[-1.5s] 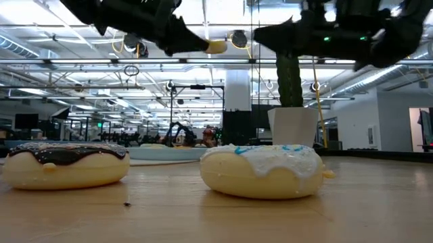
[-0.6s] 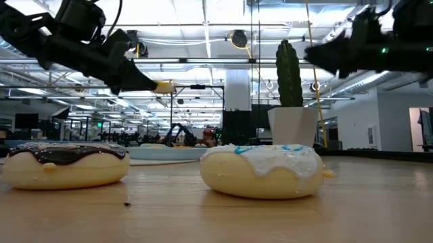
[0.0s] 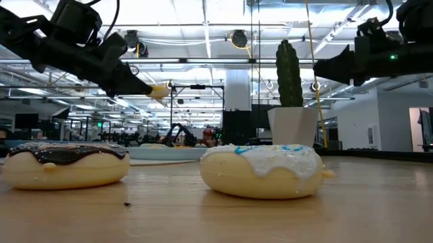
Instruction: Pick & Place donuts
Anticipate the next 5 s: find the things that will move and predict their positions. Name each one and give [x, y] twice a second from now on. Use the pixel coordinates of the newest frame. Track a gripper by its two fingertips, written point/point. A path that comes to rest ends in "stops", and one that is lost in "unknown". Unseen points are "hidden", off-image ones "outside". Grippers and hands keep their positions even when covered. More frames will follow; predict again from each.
small yellow pastry: [158, 91] [157, 107] [156, 123] [155, 139] [152, 147] stops
robot's left gripper: [154, 92]/[154, 92] [145, 109]/[145, 109] [147, 139]/[147, 139] [150, 139]/[151, 139] [152, 137]/[155, 133] [161, 108]/[168, 103] [152, 100]/[161, 99] [140, 130]/[152, 129] [140, 153]/[155, 152] [145, 152]/[154, 151] [153, 148]/[153, 148]

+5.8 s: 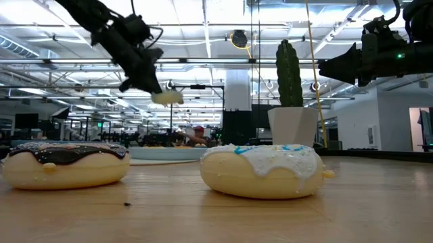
pale donut with blue stripes: [167, 98] [123, 96] [74, 104] [56, 131] [51, 134] [49, 136] [46, 138] stops
robot's left gripper: [161, 98]/[162, 97] [118, 93]/[119, 92] [70, 97]/[70, 97] [49, 123]/[50, 123] [44, 123]/[52, 126] [61, 124]/[73, 127] [84, 104]/[97, 107] [135, 81]/[145, 79] [139, 38]/[144, 29] [102, 45]/[101, 33] [94, 52]/[89, 37]
robot's right gripper: [319, 79]/[321, 82] [319, 79]/[321, 82] [319, 79]/[321, 83] [319, 79]/[321, 83] [319, 79]/[321, 83] [319, 79]/[321, 83] [319, 79]/[321, 83] [327, 61]/[320, 70] [337, 26]/[321, 40] [312, 0]/[293, 18] outside/[259, 18]

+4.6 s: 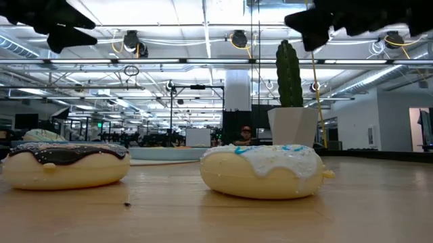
white frosted donut: [262, 171] [262, 171] [262, 171] [262, 172] [262, 172] [262, 172] [261, 171] [270, 163] [278, 155] [263, 113] [225, 68]
robot's left gripper: [101, 44]/[99, 30] [95, 51]/[91, 36] [98, 45]/[91, 30] stops
robot's right gripper: outside/[286, 18] outside/[255, 20] [295, 150]/[256, 140] [286, 183]/[257, 173] [292, 205]/[262, 190] [290, 206]/[261, 191] [285, 204]/[263, 193] [276, 200]/[270, 197] [279, 177]/[275, 176] [259, 121]/[255, 122] [218, 73]/[215, 77]

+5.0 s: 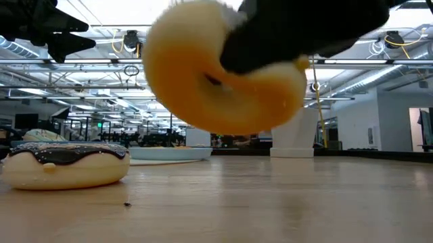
white frosted donut: [225, 68] [204, 34] [184, 0] [178, 17] [172, 34] [180, 90] [169, 101] [154, 76] [141, 42] [141, 38] [141, 35]
robot's left gripper: [98, 45]/[91, 30] [98, 45]/[91, 30] [98, 45]/[91, 30] [98, 45]/[91, 30] [98, 45]/[91, 30] [98, 45]/[91, 30] [98, 45]/[91, 31] [98, 45]/[91, 30] [100, 35]/[94, 20] [114, 40]/[105, 28] [133, 31]/[115, 24]
robot's right gripper: [218, 73]/[215, 77] outside outside [165, 3]/[166, 5] [176, 35]/[177, 35] [170, 87]/[171, 87] [165, 99]/[166, 100] [148, 74]/[149, 75] [135, 39]/[135, 40] [135, 33]/[135, 34] [136, 28]/[136, 29]

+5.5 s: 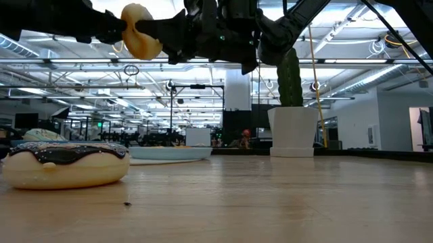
white frosted donut: [141, 32] [141, 30] [136, 32] [131, 46] [110, 77] [97, 114] [91, 139] [94, 142] [96, 146] stops
robot's left gripper: [141, 32]/[130, 28] [145, 35]/[136, 29] [137, 27]/[137, 27] [131, 46]/[131, 46] [104, 75]/[105, 75] [103, 106]/[103, 106] [84, 137]/[85, 138] [88, 131]/[95, 138] [109, 95]/[121, 99] [117, 29]/[120, 16] [108, 15]/outside
robot's right gripper: [136, 28]/[135, 29] [136, 25]/[136, 26] [137, 26]/[137, 32] [146, 39]/[143, 52] [147, 50]/[144, 61] [147, 52]/[145, 63] [147, 51]/[145, 62] [150, 42]/[145, 54] [154, 27]/[146, 40] [152, 92]/[140, 92] [109, 108]/[101, 103]

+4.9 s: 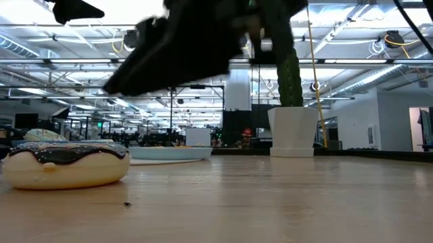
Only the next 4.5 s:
chocolate frosted donut: [66, 166] [70, 164] [84, 155] [136, 144] [159, 102] [156, 56] [152, 51] [148, 46] [142, 46] [136, 50]
robot's left gripper: [108, 17]/outside [107, 17]/outside [105, 21]/[105, 1] [110, 30]/[111, 14] [126, 46]/[132, 31] [138, 59]/[147, 46] [147, 56]/[155, 41] [150, 46]/[150, 44] [149, 46]/[149, 45] [136, 48]/[136, 47]
robot's right gripper: [124, 79]/[115, 78] [87, 165]/[83, 153] [116, 178]/[113, 173] [141, 154]/[141, 153] [171, 109]/[171, 108] [168, 68]/[168, 68] [159, 58]/[159, 57] [158, 58]/[159, 55] [145, 45]/[151, 34] [205, 38]/[209, 36]

